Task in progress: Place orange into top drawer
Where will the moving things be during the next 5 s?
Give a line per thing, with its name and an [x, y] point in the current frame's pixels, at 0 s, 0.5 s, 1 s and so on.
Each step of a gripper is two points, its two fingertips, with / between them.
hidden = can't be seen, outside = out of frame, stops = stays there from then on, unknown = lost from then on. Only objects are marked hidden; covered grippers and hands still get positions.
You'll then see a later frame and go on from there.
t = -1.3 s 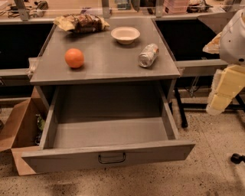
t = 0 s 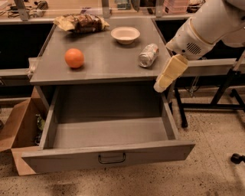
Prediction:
robot gripper: [158, 89]/[167, 46] [129, 72]/[142, 34] [102, 60]/[113, 33] [96, 63]/[112, 35] [81, 69]/[100, 42] [75, 69]/[92, 45] [69, 69]/[87, 45] [68, 64]/[79, 48] [67, 63]/[76, 50] [67, 64]/[76, 51] [65, 65]/[73, 51]

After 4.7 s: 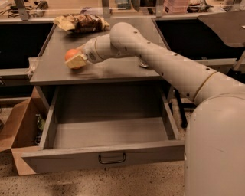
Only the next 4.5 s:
orange: [75, 59] [71, 63] [70, 72] [75, 87] [80, 101] [84, 111] [87, 114] [89, 116] [89, 116] [93, 119]
robot gripper: [67, 64]/[76, 51] [64, 70]/[73, 54] [62, 82]/[71, 63] [66, 95]/[76, 78] [71, 108]/[82, 92] [75, 118]/[86, 103] [78, 120]/[89, 106] [80, 121]/[91, 108] [80, 121]/[91, 108] [77, 125]/[98, 105]

